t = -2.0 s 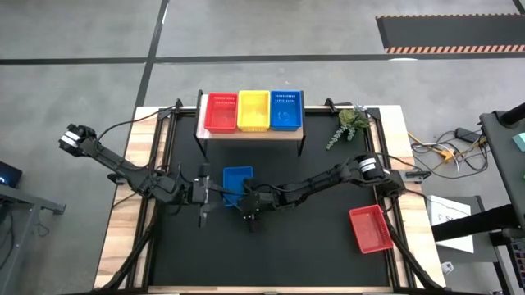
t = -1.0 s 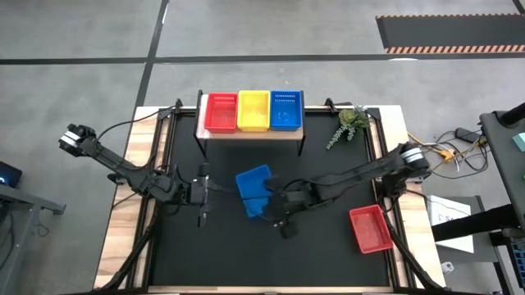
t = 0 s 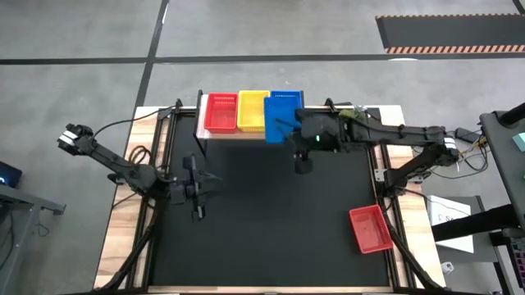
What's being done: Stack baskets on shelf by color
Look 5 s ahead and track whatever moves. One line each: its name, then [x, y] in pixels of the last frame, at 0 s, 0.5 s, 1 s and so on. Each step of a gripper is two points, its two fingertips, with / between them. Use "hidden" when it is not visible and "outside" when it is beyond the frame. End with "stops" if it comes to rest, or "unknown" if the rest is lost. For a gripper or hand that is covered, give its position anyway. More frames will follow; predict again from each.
blue plastic basket: [281, 120] [282, 113] [283, 106] stops
left gripper: [221, 193]/[220, 178] [222, 190]/[220, 174] [223, 186]/[220, 170] [222, 184]/[219, 168] [219, 184]/[216, 167] [216, 185]/[213, 168] [210, 182]/[207, 166] [211, 190]/[210, 173] stops
right gripper: [284, 140]/[285, 137] [284, 132]/[284, 129] [283, 124]/[284, 121] [284, 123]/[285, 118] [286, 133]/[288, 122] [290, 151]/[292, 138] [299, 181]/[300, 172] [319, 195]/[318, 186] [336, 218]/[337, 207] [349, 242]/[353, 230] [353, 250]/[359, 240]

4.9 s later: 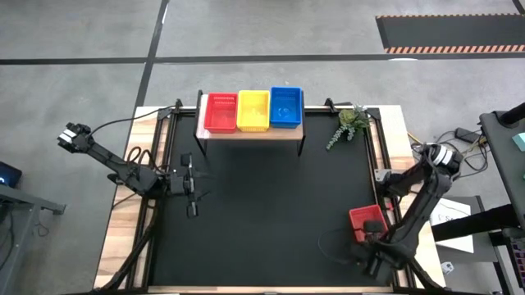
red plastic basket: [371, 229] [371, 228] [330, 208] [294, 192] [277, 187] stops
left gripper: [211, 192]/[210, 175] [211, 192]/[210, 175] [212, 193]/[211, 176] [212, 193]/[211, 177] [212, 193]/[211, 177] [216, 195]/[214, 179] [232, 201]/[231, 187] [249, 208]/[248, 194] [272, 215]/[270, 204] [283, 216]/[279, 206] [278, 209]/[274, 199]
right gripper: [353, 251]/[359, 240] [355, 245]/[358, 241] [315, 224]/[318, 221] [283, 209]/[285, 205] [272, 206]/[274, 203] [276, 207]/[276, 203] [284, 204]/[284, 196] [293, 200]/[292, 189] [301, 197]/[299, 184] [311, 210]/[310, 196] [314, 212]/[313, 199]

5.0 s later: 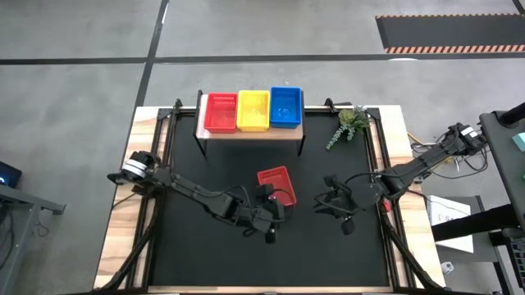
red plastic basket: [276, 188] [276, 188] [276, 188] [276, 188] [280, 193] [261, 165] [242, 137] [231, 116] [226, 103] stops
left gripper: [278, 209]/[274, 199] [273, 207]/[272, 198] [266, 203]/[271, 197] [264, 199]/[267, 197] [266, 202]/[268, 201] [247, 178]/[249, 176] [228, 153]/[230, 151] [222, 135]/[223, 132] [223, 123]/[224, 120] stops

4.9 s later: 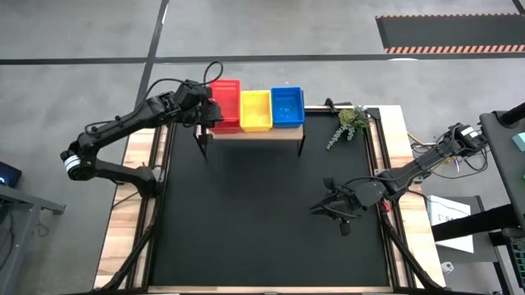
left gripper: [221, 121]/[222, 118] [220, 121]/[221, 118] [219, 122]/[219, 118] [220, 124]/[220, 118] [214, 130]/[215, 120] [214, 153]/[215, 142] [214, 169]/[215, 160] [208, 172]/[209, 164] [202, 173]/[202, 168] stops
right gripper: [312, 214]/[310, 208] [311, 214]/[309, 208] [311, 214]/[309, 208] [311, 214]/[309, 208] [310, 215]/[308, 209] [305, 201]/[304, 196] [312, 184]/[311, 179] [326, 176]/[326, 172] [339, 171]/[339, 169] [336, 175]/[336, 172] [336, 175]/[336, 172]

